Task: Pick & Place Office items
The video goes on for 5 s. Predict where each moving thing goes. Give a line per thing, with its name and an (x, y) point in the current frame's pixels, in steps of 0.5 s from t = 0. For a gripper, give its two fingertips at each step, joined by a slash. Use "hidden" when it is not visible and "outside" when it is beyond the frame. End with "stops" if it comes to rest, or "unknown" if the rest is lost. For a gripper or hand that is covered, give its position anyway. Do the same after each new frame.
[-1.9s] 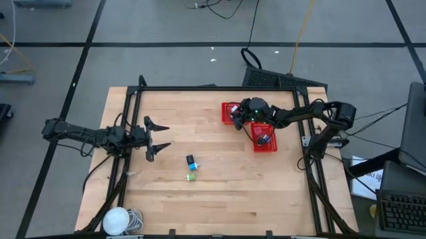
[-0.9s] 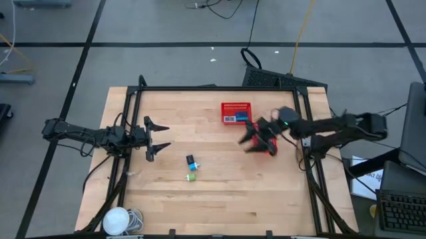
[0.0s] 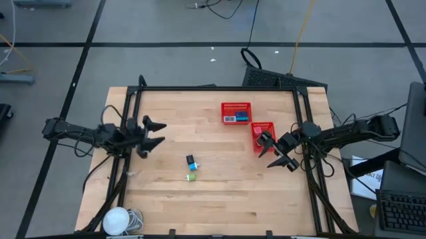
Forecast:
black charger plug: (190, 159) (190, 159) (190, 159) (190, 159) hidden (196, 155) (198, 159) stops
robot's left gripper: (167, 126)/(166, 138) (167, 126)/(163, 136) (176, 129)/(176, 139) (181, 147)/(189, 155) (180, 151)/(188, 159) (171, 145)/(181, 151) (185, 152)/(195, 158) (189, 153)/(198, 161) (189, 152)/(198, 159) (192, 152)/(197, 155) (196, 153)/(197, 154)
robot's right gripper: (268, 166)/(260, 157) (267, 162)/(260, 152) (261, 157)/(255, 148) (258, 153)/(253, 143) stops

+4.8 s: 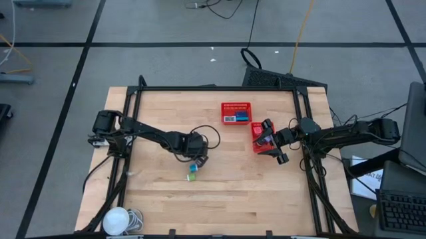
robot's left gripper: (195, 150)/(198, 152) (191, 151)/(193, 154) (196, 147)/(200, 156) (207, 142)/(208, 152) (217, 144)/(216, 154) (210, 142)/(212, 151) (197, 138)/(196, 148) (202, 141)/(199, 151) (203, 141)/(206, 150) (209, 145)/(215, 152) (208, 142)/(215, 148)

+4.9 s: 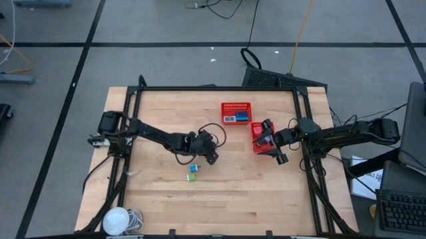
robot's left gripper: (209, 143)/(215, 149) (209, 141)/(215, 147) (210, 141)/(214, 145) (212, 144)/(212, 144) (210, 143)/(214, 149) (210, 145)/(214, 152) (210, 142)/(214, 149) (207, 141)/(213, 150) (209, 144)/(214, 150) (217, 141)/(220, 146) (236, 142)/(238, 149)
robot's right gripper: (258, 152)/(253, 142) (258, 152)/(253, 142) (258, 152)/(253, 142) (258, 152)/(253, 142) (258, 152)/(253, 142) (258, 152)/(253, 142) (258, 152)/(253, 142) (258, 152)/(253, 142) (258, 152)/(253, 142) (252, 139)/(251, 129) (243, 148)/(241, 138)

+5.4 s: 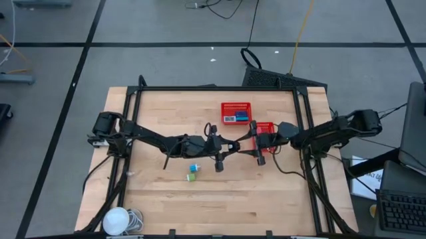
black charger plug: (234, 147) (234, 146) (234, 146) (237, 146) (250, 143) (261, 141) stops
robot's left gripper: (237, 142)/(238, 149) (236, 142)/(238, 150) (235, 141)/(239, 156) (234, 151)/(237, 164) (234, 155)/(235, 169) (234, 155)/(235, 169) (234, 154)/(235, 168) (234, 153)/(235, 168) (234, 153)/(235, 167) (231, 153)/(232, 167) (197, 158)/(201, 171)
robot's right gripper: (237, 152)/(235, 143) (237, 150)/(235, 143) (237, 151)/(235, 145) (237, 144)/(236, 138) (244, 130)/(245, 124) (259, 128)/(261, 123) (262, 127)/(264, 122) (264, 131)/(266, 127) (261, 132)/(265, 126) (258, 130)/(264, 120) (253, 127)/(256, 116)

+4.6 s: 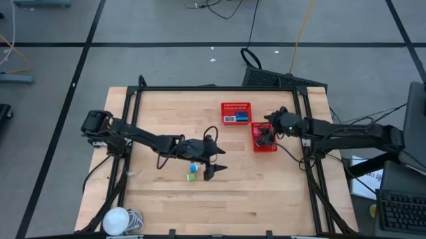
blue charger plug: (194, 168) hidden hidden hidden hidden hidden (223, 158) (225, 161) stops
robot's left gripper: (226, 153)/(228, 167) (194, 159)/(198, 172) (191, 161)/(195, 174) (192, 162)/(196, 173) (197, 159)/(199, 164) (221, 151)/(223, 157) (229, 157)/(230, 163) (229, 162)/(229, 165) (229, 165)/(228, 168) (227, 167)/(227, 170) (228, 153)/(228, 157)
robot's right gripper: (258, 128)/(263, 118) (253, 128)/(256, 116) (252, 129)/(255, 118) (252, 129)/(255, 118) (252, 129)/(254, 118) (241, 152)/(240, 140) (232, 157)/(231, 144) (233, 167)/(230, 157) (228, 167)/(225, 158) (226, 169)/(223, 162) (228, 168)/(226, 162)

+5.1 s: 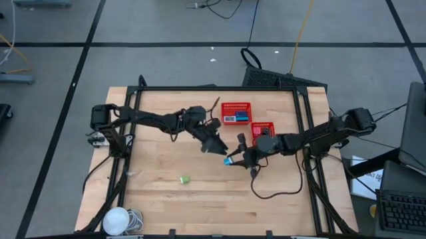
blue charger plug: (228, 161) hidden hidden hidden hidden hidden hidden hidden (264, 144) stops
robot's left gripper: (228, 149)/(227, 154) (229, 126)/(230, 138) (228, 114)/(232, 126) (228, 114)/(232, 126) (228, 114)/(232, 126) (228, 114)/(232, 126) (228, 114)/(232, 126) (229, 115)/(233, 123) (227, 112)/(233, 119) (210, 164)/(211, 175) (179, 170)/(183, 182)
robot's right gripper: (229, 165)/(227, 159) (252, 144)/(252, 138) (268, 146)/(268, 140) (268, 148)/(268, 142) (265, 150)/(264, 145) (264, 152)/(263, 141) (264, 146)/(264, 135) (247, 145)/(246, 132) (248, 146)/(247, 134) stops

